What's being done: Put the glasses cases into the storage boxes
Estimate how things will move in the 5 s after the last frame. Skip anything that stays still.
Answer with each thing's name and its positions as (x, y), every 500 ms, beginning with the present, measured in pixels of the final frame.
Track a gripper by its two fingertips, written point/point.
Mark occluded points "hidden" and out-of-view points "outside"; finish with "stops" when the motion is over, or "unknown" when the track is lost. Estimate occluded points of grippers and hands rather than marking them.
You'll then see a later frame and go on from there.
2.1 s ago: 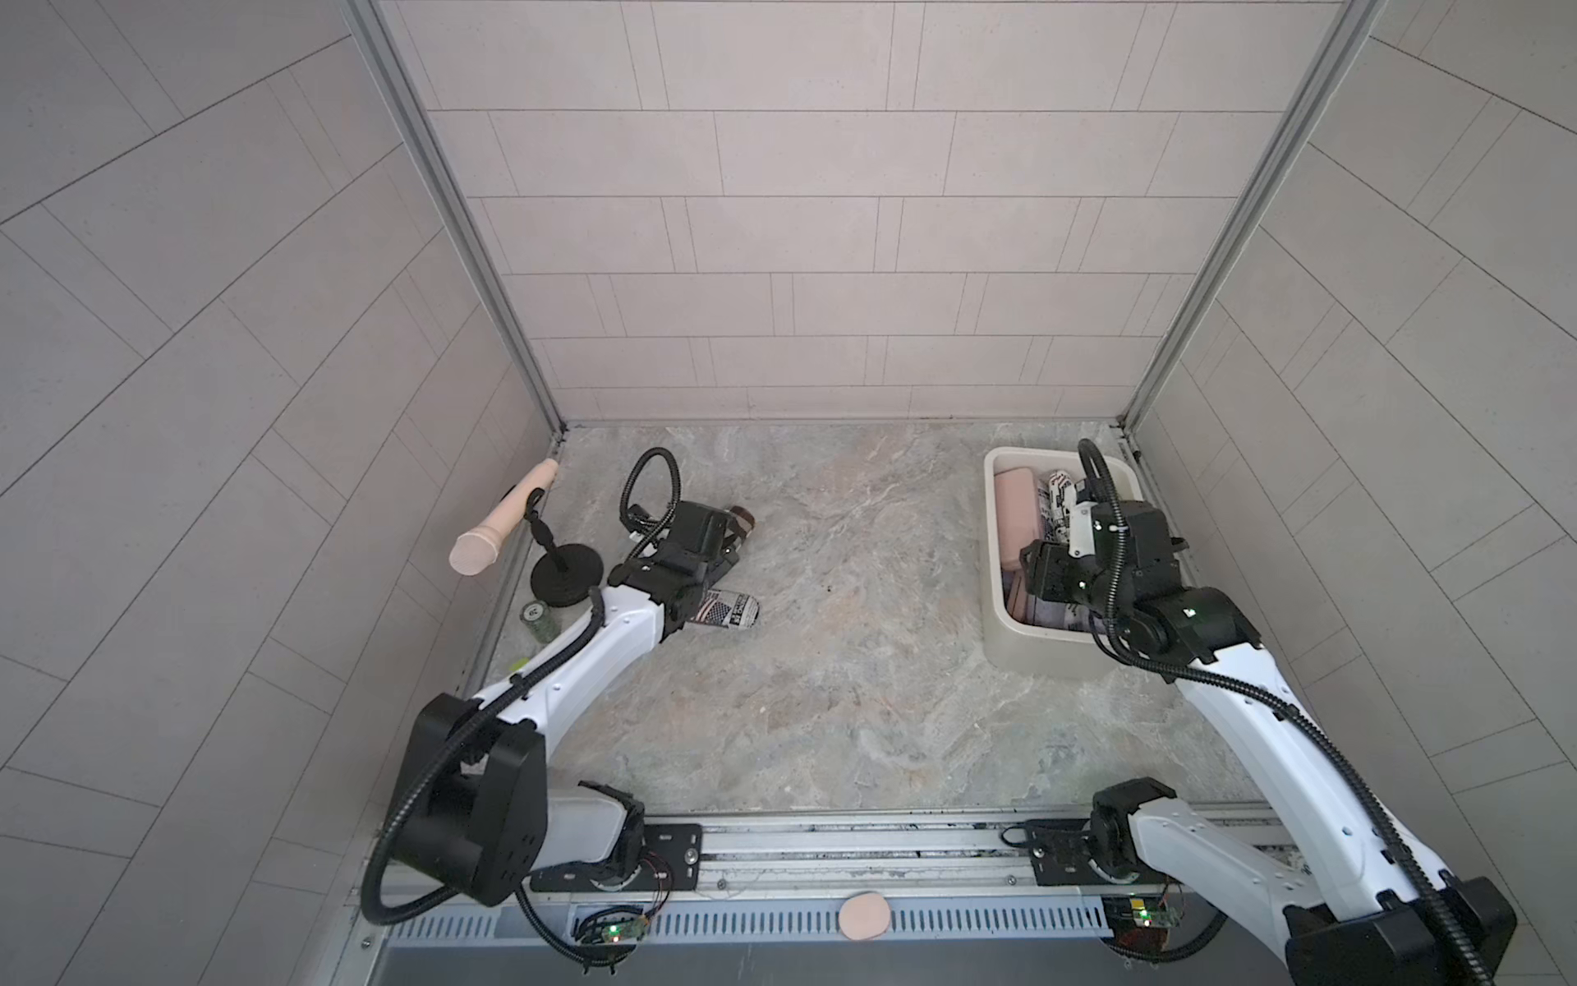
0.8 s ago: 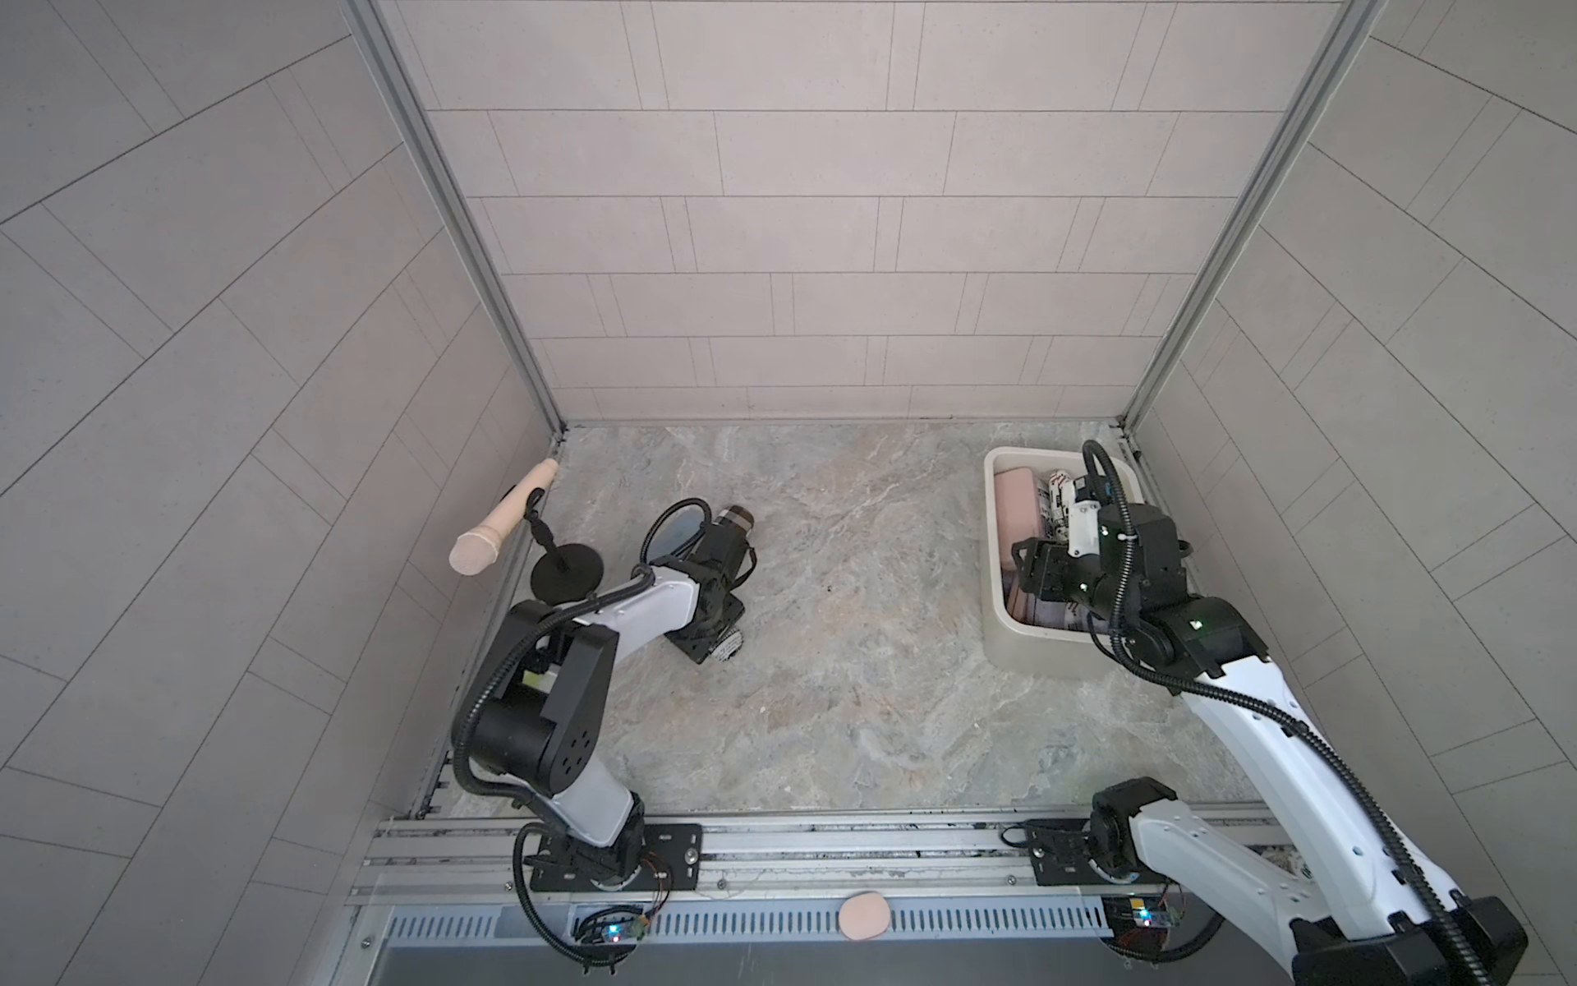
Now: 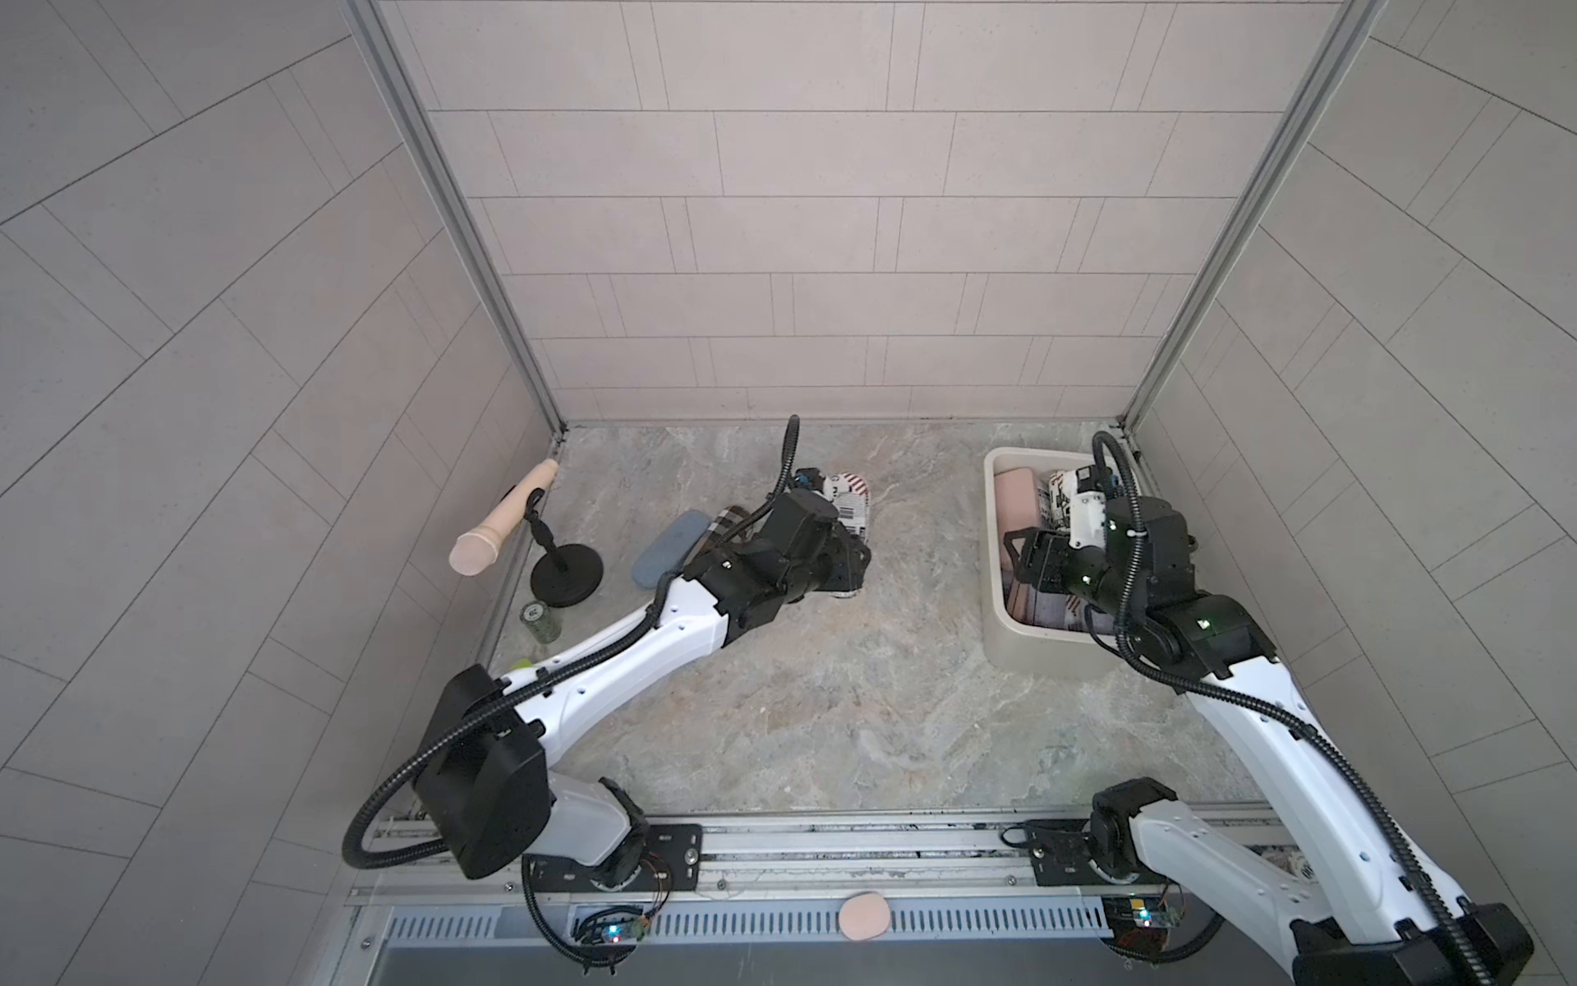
flag and newsprint glasses case: (845, 530) (894, 511) (899, 516) (906, 513) (916, 508) (948, 500) (1002, 509) (1072, 540) (1041, 566) (1029, 577) (1028, 579)
left gripper: (870, 557)/(830, 555) (917, 543)/(882, 533) (922, 550)/(886, 539) (930, 555)/(890, 535) (932, 558)/(884, 528) (927, 546)/(873, 519) (906, 534)/(853, 518) (897, 530)/(848, 528) (897, 531)/(848, 528) (888, 527)/(839, 523) (840, 514)/(792, 510)
right gripper: (1015, 574)/(1008, 535) (999, 552)/(979, 510) (929, 547)/(907, 502) (906, 539)/(890, 499) (917, 529)/(902, 494) (949, 516)/(933, 482) (996, 521)/(988, 489) (1056, 554)/(1060, 522) (1027, 580)/(1030, 547) stops

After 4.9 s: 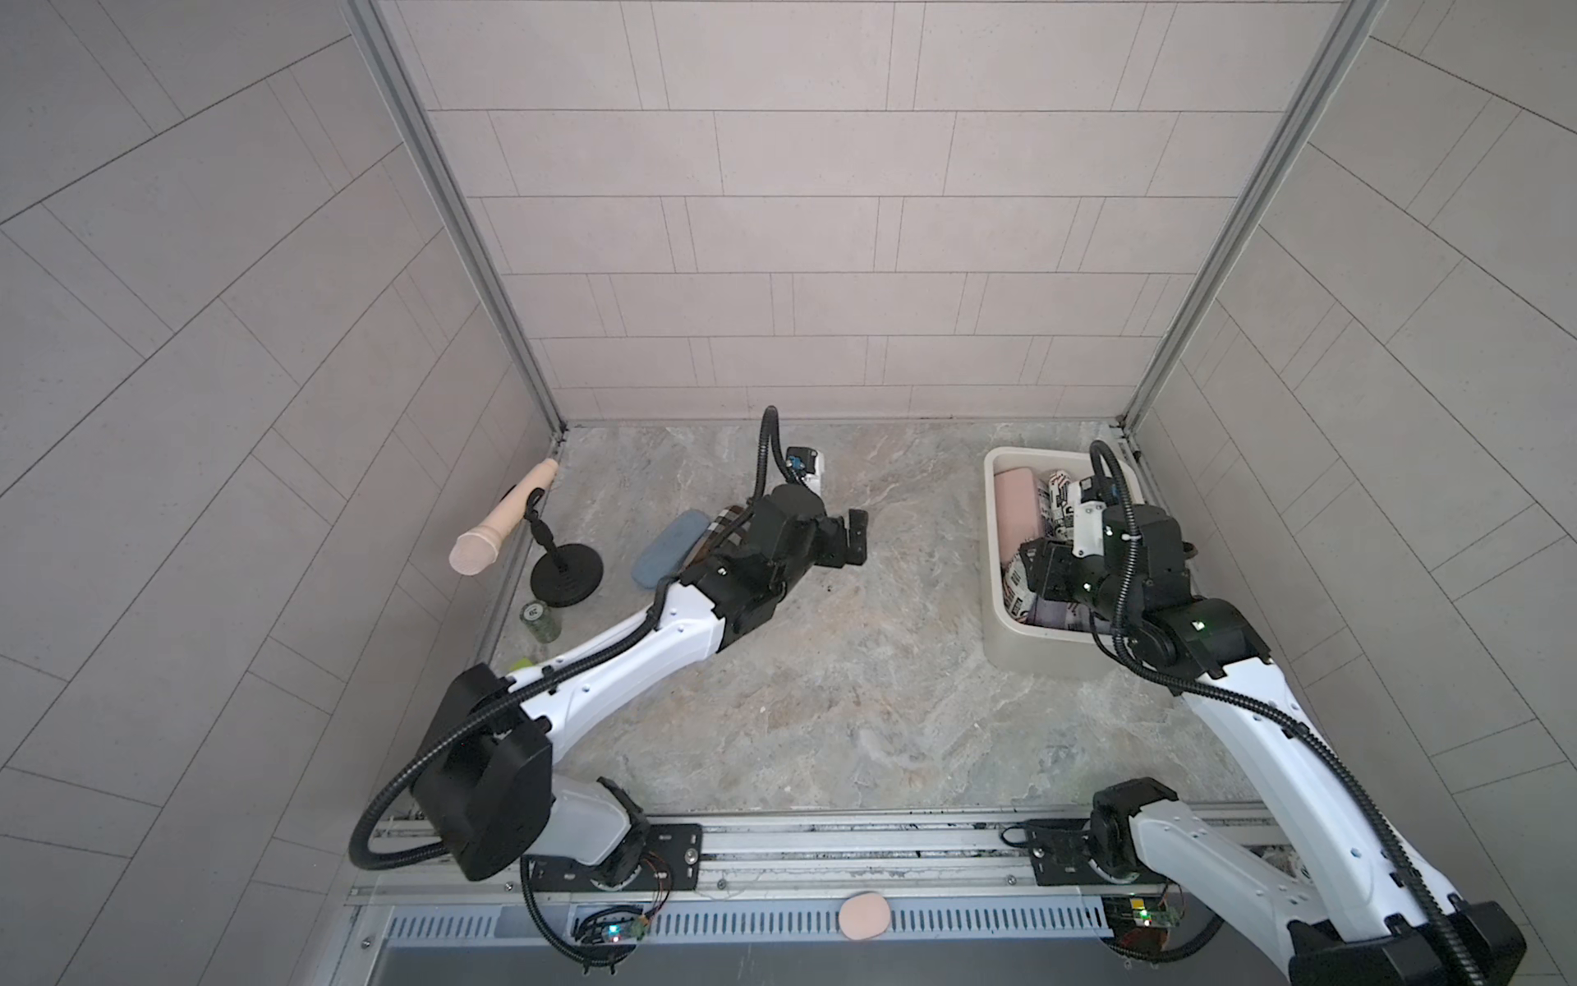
brown plaid glasses case: (717, 545) (724, 550) (727, 549) (737, 548) (753, 549) (793, 550) (846, 544) (896, 542) stops
left gripper: (862, 510)/(816, 510) (790, 526)/(740, 515) (776, 548)/(725, 534) (773, 550)/(726, 540) (778, 555)/(734, 547) (814, 560)/(774, 549) (866, 554)/(830, 543) (915, 558)/(881, 542) stops
right gripper: (1023, 587)/(1023, 545) (1020, 584)/(1020, 542) (1021, 584)/(1021, 542) (1023, 584)/(1023, 542) (1029, 584)/(1029, 542) (1035, 581)/(1034, 540) (1030, 575)/(1026, 533) (1013, 562)/(1002, 518) (966, 560)/(949, 515) (946, 551)/(927, 506) (922, 537)/(903, 504)

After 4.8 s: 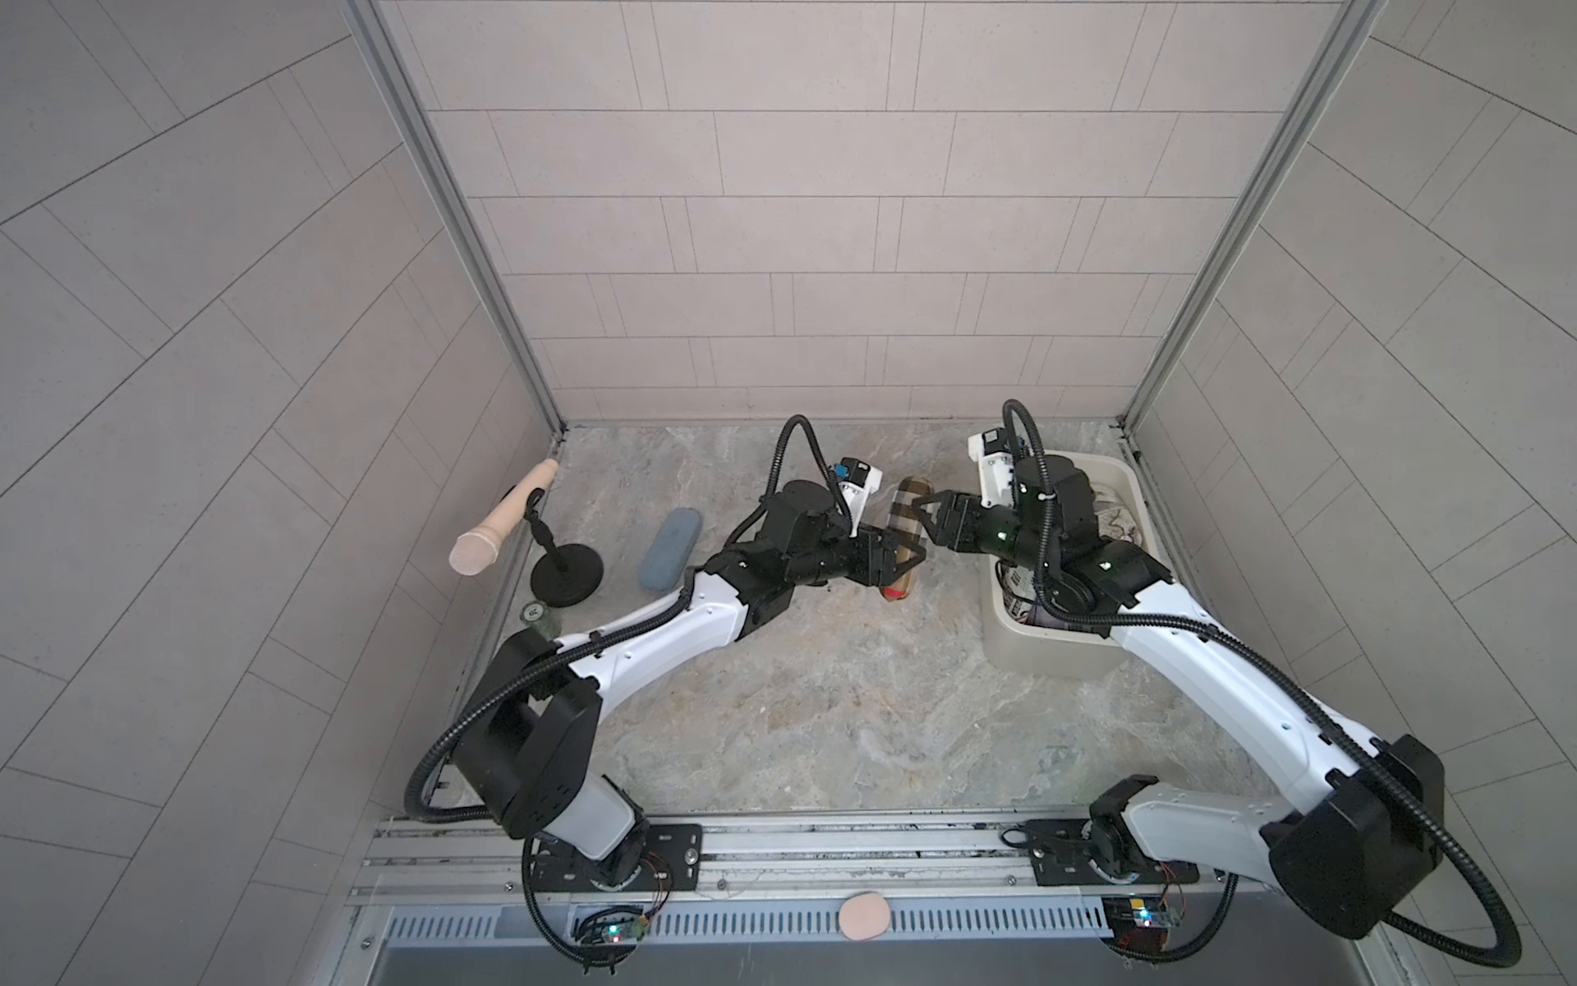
brown plaid glasses case: (904, 537) (904, 537) (924, 514) (990, 500) hidden hidden hidden hidden hidden (1124, 592) (1124, 592)
left gripper: (924, 555)/(887, 540) (924, 555)/(887, 540) (917, 541)/(871, 522) (881, 515)/(829, 510) (857, 506)/(807, 509) (840, 504)/(791, 506) (819, 500)/(771, 501) (798, 496)/(751, 496) (757, 514)/(706, 512) (712, 537)/(655, 532) (717, 545)/(665, 542)
right gripper: (929, 540)/(909, 503) (910, 534)/(893, 505) (929, 513)/(912, 482) (992, 504)/(982, 469) (1066, 545)/(1069, 512) (1094, 571)/(1104, 539) (1077, 571)/(1090, 536) (1060, 570)/(1075, 533) (1049, 567)/(1059, 529) (1040, 564)/(1042, 525) (1038, 564)/(1039, 523)

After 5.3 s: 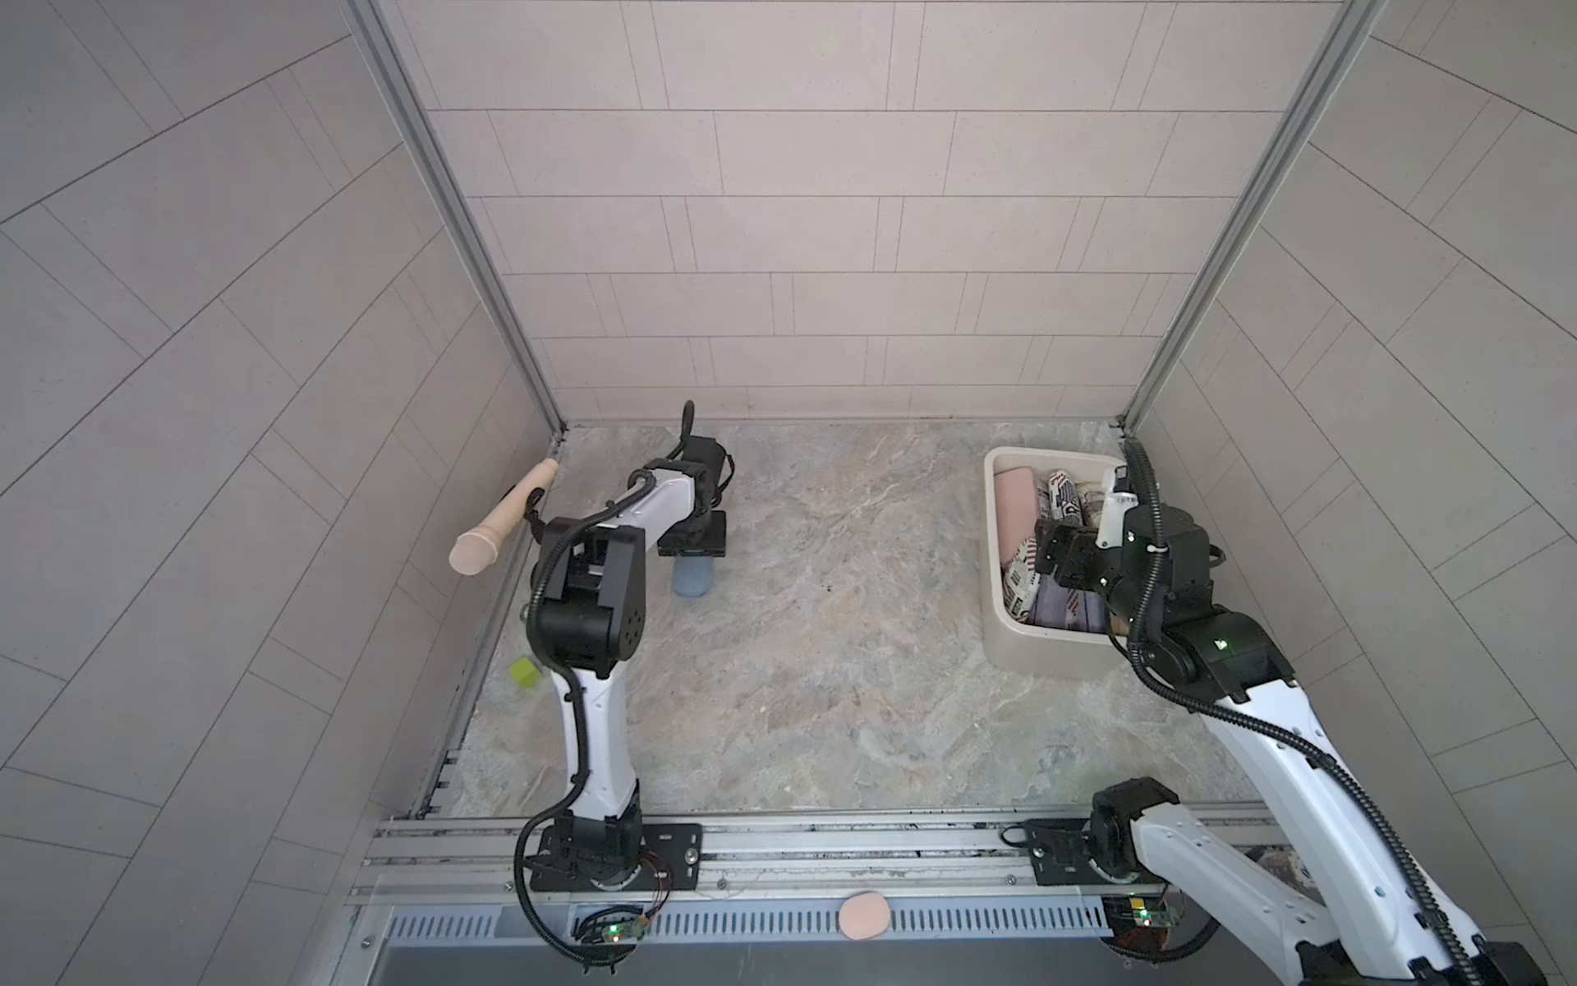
blue glasses case: (695, 555) (923, 551) (963, 526) (963, 530) (965, 531) (975, 522) (986, 512) (1017, 517) (1068, 534) (1118, 551) (1090, 579)
left gripper: (719, 550)/(670, 547) (950, 555)/(908, 539) (988, 526)/(949, 516) (988, 531)/(949, 520) (985, 539)/(946, 523) (966, 548)/(923, 528) (946, 558)/(900, 533) (920, 555)/(876, 533) (888, 542)/(850, 529) (857, 528)/(825, 525) (861, 524)/(829, 521)
right gripper: (1037, 564)/(1037, 523) (1035, 558)/(1024, 513) (1032, 543)/(1016, 494) (1012, 532)/(985, 484) (989, 529)/(967, 492) (997, 520)/(978, 484) (1004, 512)/(988, 477) (1028, 514)/(1020, 480) (1066, 527)/(1070, 494) (1104, 539)/(1120, 507) (1070, 578)/(1097, 554)

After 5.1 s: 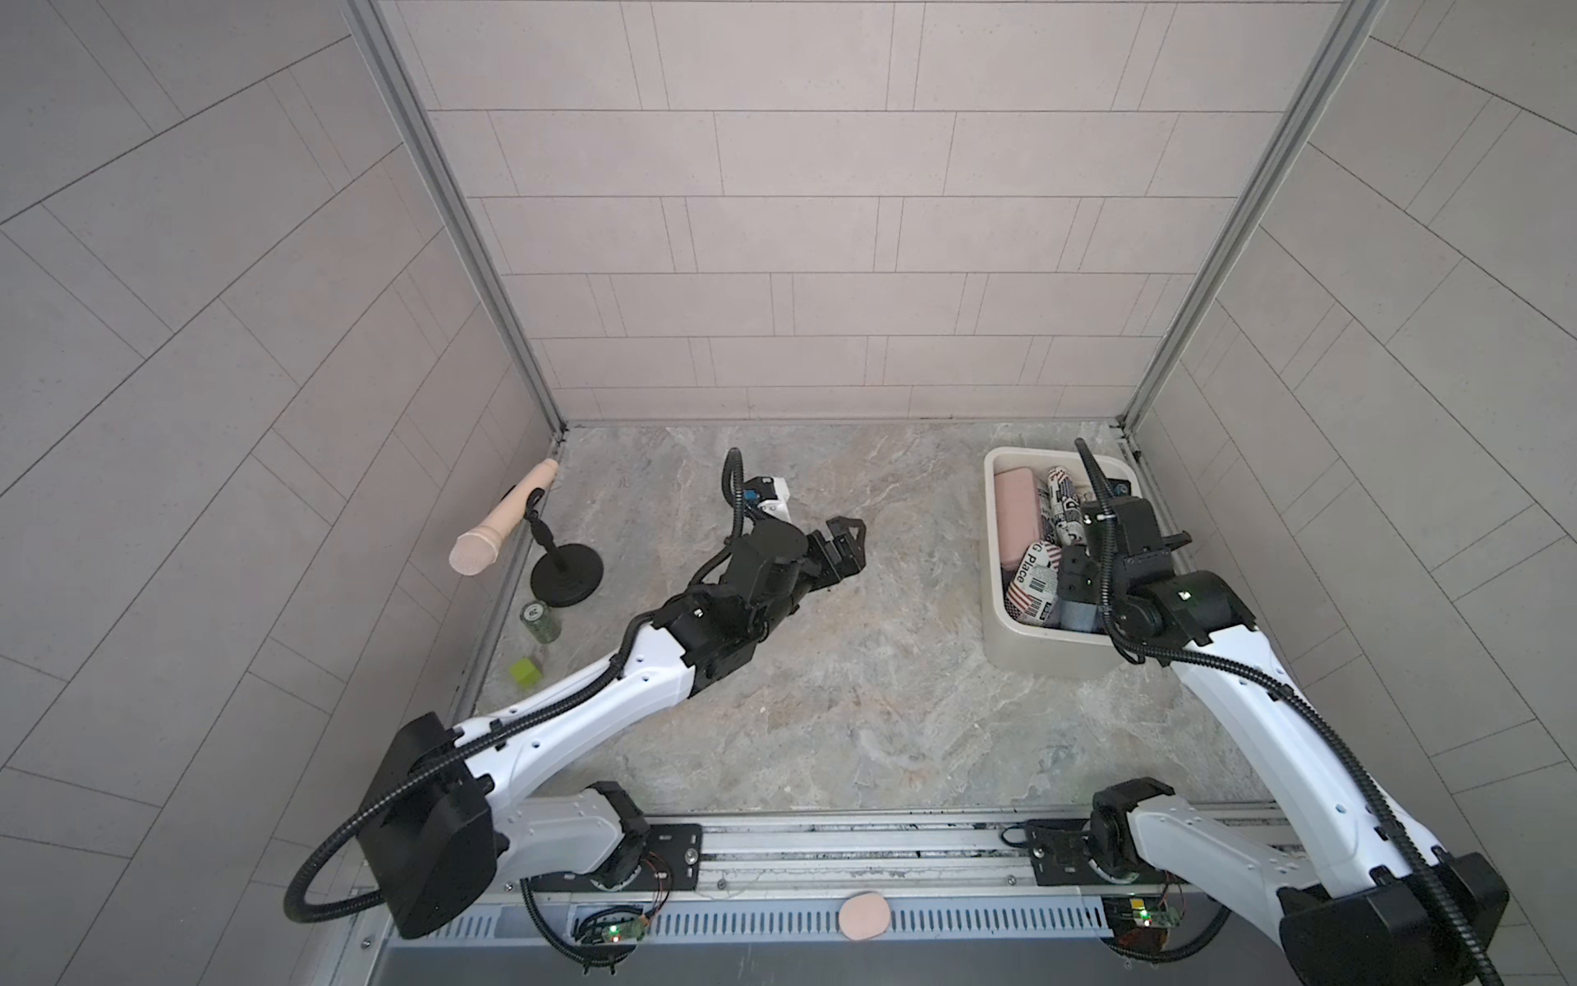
flag and newsprint glasses case: (1035, 584) (1032, 584) (1032, 582) (1032, 582) (1032, 582) (1032, 582) (995, 588) (901, 593) (846, 587) stops
brown plaid glasses case: hidden hidden (1116, 594) (1116, 594) (1116, 594) (1116, 594) (1082, 603) (989, 606) (930, 589) stops
blue glasses case: (1082, 587) (1082, 587) (1082, 587) (1082, 587) (1082, 587) (1082, 587) (1045, 596) (951, 600) (893, 586) stops
cream storage box: (1074, 560) (1074, 560) (1074, 560) (1074, 560) (1074, 560) (1074, 560) (1039, 568) (946, 571) (890, 560) stops
left gripper: (862, 523)/(830, 520) (878, 524)/(846, 520) (930, 520)/(898, 508) (1003, 561)/(982, 542) (1006, 566)/(986, 552) (1009, 572)/(991, 563) (973, 576)/(956, 568) (879, 581)/(862, 574) (825, 582)/(808, 575) stops
right gripper: (1060, 589)/(1089, 567) (1059, 585)/(1084, 558) (1075, 570)/(1085, 532) (1078, 573)/(1087, 534) (1082, 579)/(1090, 542) (1087, 584)/(1093, 549) (1086, 584)/(1090, 549) (1053, 576)/(1053, 547) (994, 568)/(991, 551) (974, 567)/(972, 552) (973, 564)/(969, 550)

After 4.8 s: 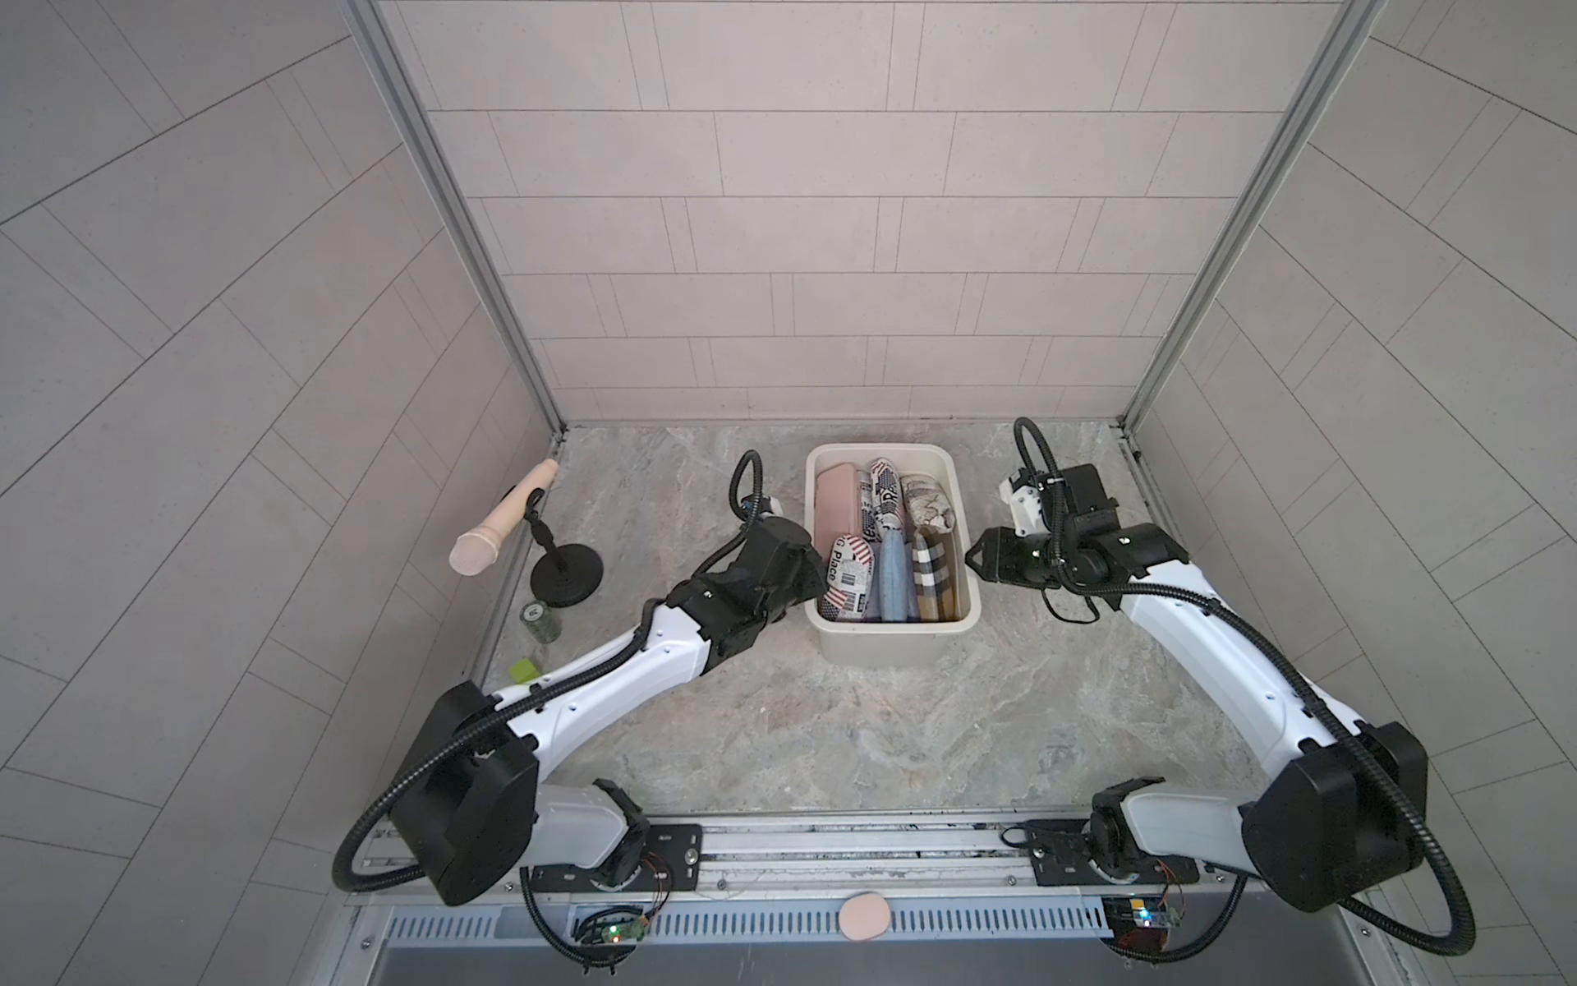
flag and newsprint glasses case: (848, 579) (823, 592) (811, 597) stops
brown plaid glasses case: (931, 579) (907, 589) (894, 594) stops
blue glasses case: (894, 577) (870, 589) (855, 594) stops
cream storage box: (892, 552) (867, 562) (853, 567) stops
left gripper: (825, 579)/(808, 572) (801, 594)/(784, 587) (795, 564)/(772, 558) (785, 519)/(754, 515) (729, 535)/(699, 532) (704, 544)/(677, 542) (696, 550)/(671, 549) stops
right gripper: (968, 567)/(966, 552) (981, 560)/(976, 545) (1007, 547)/(999, 523) (1027, 531)/(1023, 499) (1033, 528)/(1041, 496) (1030, 547)/(1040, 515) (1022, 576)/(1030, 544) (1014, 605)/(1019, 573) (1008, 585)/(1013, 555) stops

